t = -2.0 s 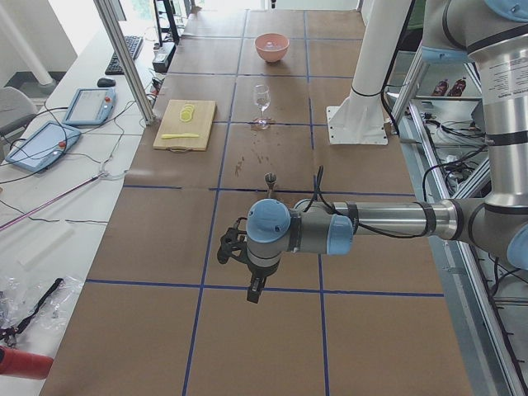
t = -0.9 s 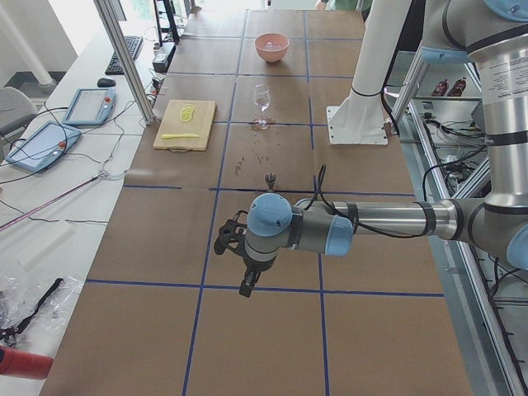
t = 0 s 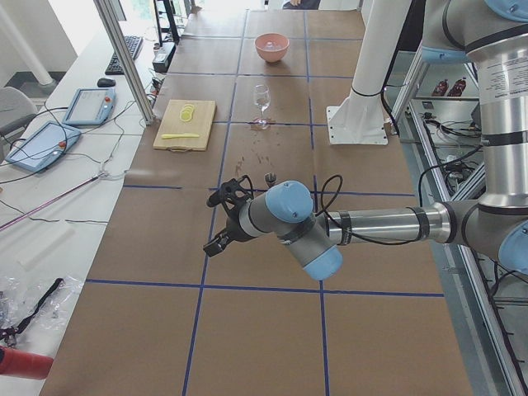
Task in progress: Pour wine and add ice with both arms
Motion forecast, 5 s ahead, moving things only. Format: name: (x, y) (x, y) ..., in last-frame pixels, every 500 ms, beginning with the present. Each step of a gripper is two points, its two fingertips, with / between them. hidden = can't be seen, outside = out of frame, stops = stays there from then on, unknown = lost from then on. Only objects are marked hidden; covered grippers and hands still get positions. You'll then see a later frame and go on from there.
robot's left gripper: (207, 246)/(229, 226) (208, 206)/(229, 187) (217, 175)/(233, 157) (233, 175)/(243, 157) (250, 176)/(257, 159) (259, 182)/(265, 165) (264, 187)/(269, 171) (265, 195)/(269, 179) (267, 194)/(269, 184) (268, 192)/(269, 185) (267, 189)/(268, 185)

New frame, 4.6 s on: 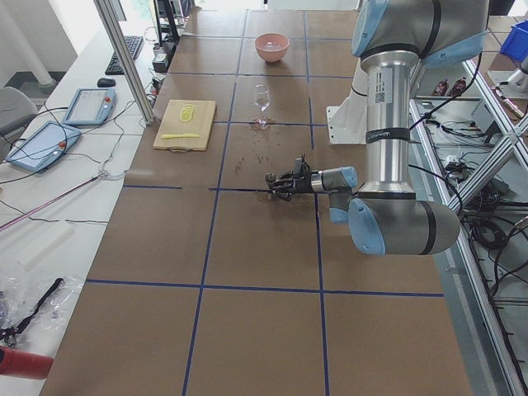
steel jigger: (271, 186) (269, 183) (268, 178) (267, 165) (262, 143) (260, 125) (257, 107) (254, 98) (252, 92) (251, 89) (252, 88)
robot's left gripper: (268, 192)/(270, 185) (267, 189)/(268, 185) (266, 185)/(267, 181) (265, 170)/(266, 166) (257, 146)/(259, 143) (253, 127)/(255, 125) (252, 109)/(255, 107) (250, 99)/(253, 99) (248, 93)/(250, 94) (247, 90)/(249, 93) (249, 88)/(250, 92)

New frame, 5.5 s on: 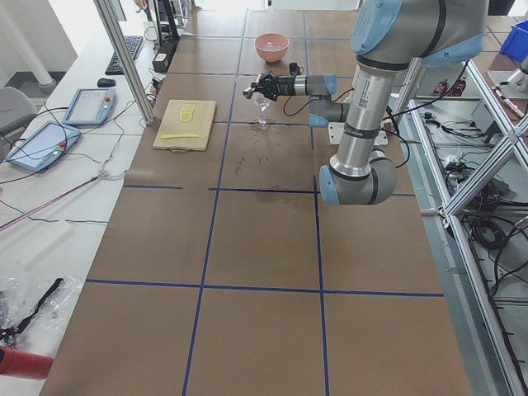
steel jigger: (253, 87) (255, 84) (256, 82) (256, 79) (257, 83) (260, 102) (267, 122) (275, 141) (275, 153) (275, 165) (268, 176)
robot's left gripper: (251, 86)/(253, 90) (251, 86)/(252, 90) (251, 83)/(252, 88) (254, 79)/(255, 83) (255, 81)/(255, 85) (258, 101)/(259, 104) (264, 124)/(265, 127) (274, 141)/(278, 142) (275, 158)/(279, 156) (272, 170)/(275, 166) (264, 180)/(267, 176)

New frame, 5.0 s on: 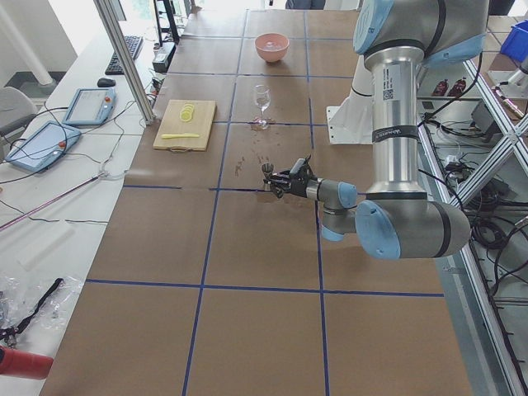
robot's left gripper: (264, 180)/(267, 177) (263, 184)/(265, 180) (265, 185)/(268, 181) (266, 187)/(268, 183) (266, 189)/(268, 186) (266, 191)/(269, 187) (265, 194)/(272, 184) (261, 192)/(272, 177) (252, 184)/(263, 168) (231, 179)/(245, 166) (187, 185)/(206, 174)

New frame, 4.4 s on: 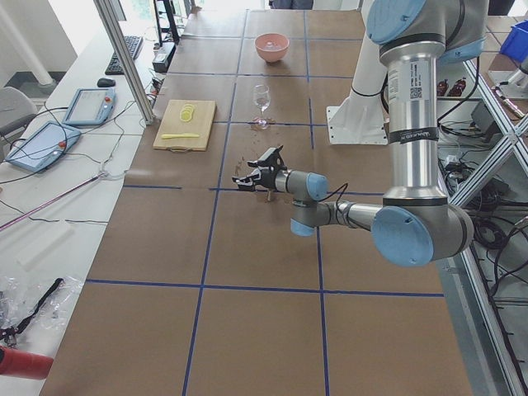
robot's left gripper: (234, 179)/(248, 165) (192, 184)/(211, 173) (152, 206)/(175, 197) (157, 251)/(178, 233) (204, 280)/(215, 253) (240, 285)/(248, 255) (239, 281)/(248, 252) (236, 280)/(246, 250) stops
robot's right gripper: (272, 8)/(270, 3) (271, 8)/(269, 3) (271, 8)/(269, 3) (271, 8)/(269, 3) (271, 8)/(269, 3) (270, 7)/(268, 2) (269, 11)/(267, 7) (272, 28)/(269, 23) (274, 40)/(269, 34) (273, 44)/(266, 37) (273, 46)/(265, 40)

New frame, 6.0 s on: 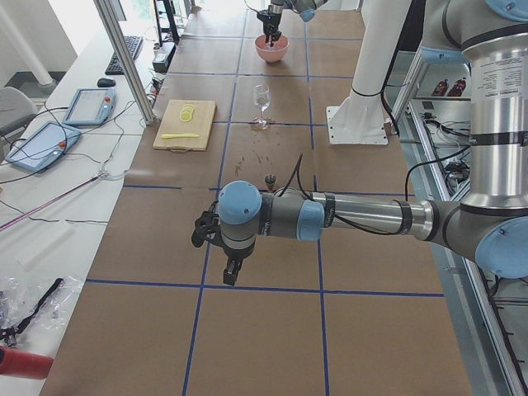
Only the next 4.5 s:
clear ice cube: (270, 45) (269, 42) (268, 42) (265, 51) (262, 60) (261, 74) (261, 84) (264, 87) (264, 94) (262, 102)
robot's right gripper: (272, 49)/(268, 46) (271, 48)/(268, 46) (268, 40)/(266, 39) (259, 44)/(258, 43) (262, 63)/(261, 61) (259, 77)/(259, 75) (257, 83)/(257, 80) (260, 87)/(259, 81) (261, 86)/(260, 75) (248, 68)/(246, 59)

